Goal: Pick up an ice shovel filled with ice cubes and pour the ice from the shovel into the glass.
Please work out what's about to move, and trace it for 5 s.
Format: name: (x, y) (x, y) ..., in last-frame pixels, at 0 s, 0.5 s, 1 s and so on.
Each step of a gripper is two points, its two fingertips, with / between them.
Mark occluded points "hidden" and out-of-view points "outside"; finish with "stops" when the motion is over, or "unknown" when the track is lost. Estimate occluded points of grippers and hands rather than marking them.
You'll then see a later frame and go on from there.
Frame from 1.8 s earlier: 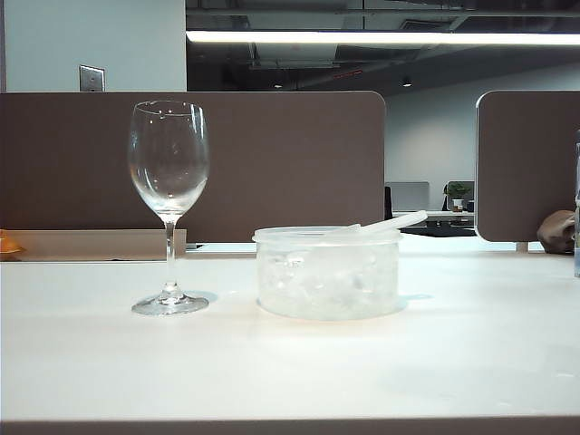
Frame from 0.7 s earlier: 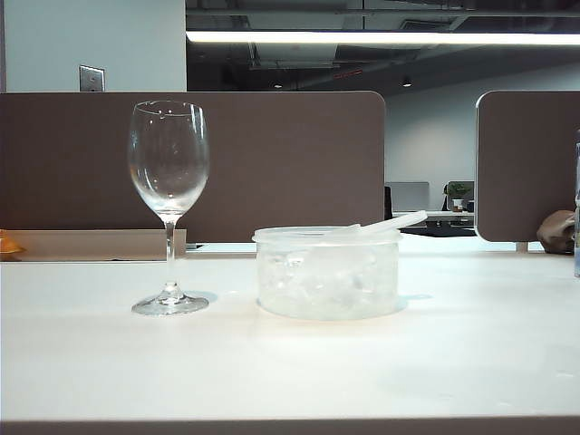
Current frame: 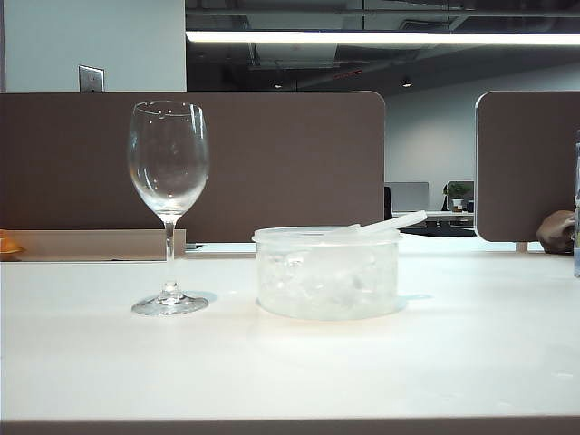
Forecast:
robot's right gripper: outside outside outside (553, 54)/(566, 64) (447, 150)/(453, 161) (430, 187)/(441, 204) (413, 201)/(426, 221) (398, 203)/(410, 222) (394, 220)/(405, 240) (394, 216)/(401, 230) (394, 214)/(396, 220)

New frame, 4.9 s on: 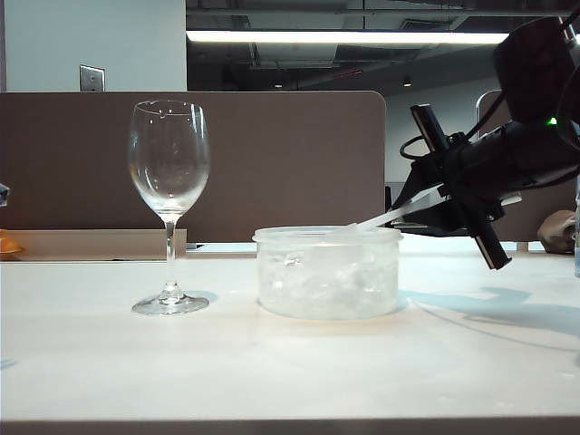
translucent plastic ice shovel: (348, 241) (341, 221) (337, 208) (337, 193) (337, 165) (338, 126) (333, 108) (289, 69) (254, 60) (232, 78) (232, 79)
clear ice cubes: (310, 261) (300, 237) (295, 222) (296, 204) (299, 170) (301, 127) (297, 107) (257, 68) (222, 60) (198, 84) (195, 88)
robot's right gripper: (394, 214)/(397, 220) (392, 203)/(394, 210) (390, 188)/(392, 194) (396, 181)/(397, 187) (399, 155)/(399, 162) (406, 126)/(405, 133) (400, 111)/(399, 117) (356, 70)/(354, 76) (321, 60)/(320, 66) (295, 66)/(296, 72) (295, 66)/(296, 72)

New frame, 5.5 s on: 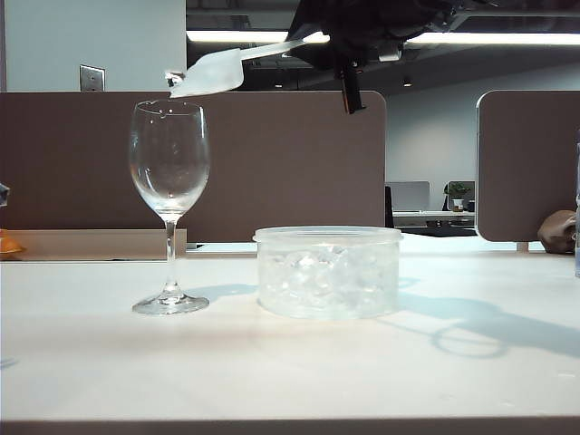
translucent plastic ice shovel: (230, 67) (232, 71) (234, 71) (235, 67) (236, 66) (250, 65) (308, 94) (327, 178) (341, 245) (330, 218) (333, 242)
clear ice cubes: (190, 80) (183, 104) (180, 110) (180, 109) (173, 149) (167, 190) stops
round plastic ice tub: (327, 273) (327, 273) (327, 273) (327, 273) (327, 273) (327, 273) (326, 273) (322, 273) (318, 274) stops
robot's right gripper: (287, 44)/(289, 51) (287, 47)/(288, 54) (292, 48)/(294, 55) (291, 50)/(292, 56) (283, 37)/(285, 43) (301, 30)/(303, 36) (361, 66)/(364, 71) (381, 185)/(386, 190) (370, 216)/(373, 222) (370, 184)/(373, 190) (376, 215)/(378, 222)

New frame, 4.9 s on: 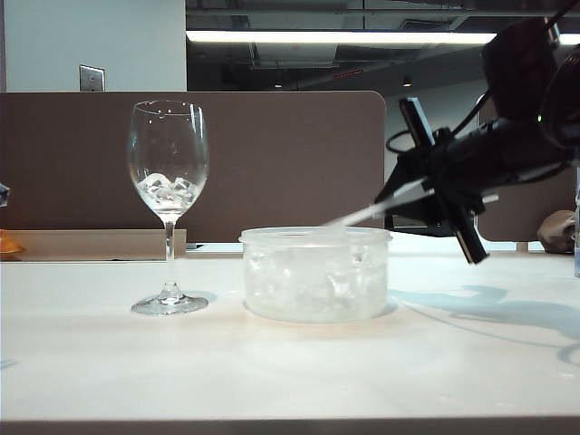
translucent plastic ice shovel: (333, 240) (332, 256) stops
robot's right gripper: (375, 209)/(378, 215) (372, 221)/(376, 231) (380, 180)/(399, 222) (451, 191)/(453, 195) (439, 187)/(441, 189) (463, 157)/(466, 158) (525, 138)/(530, 138) outside outside outside outside

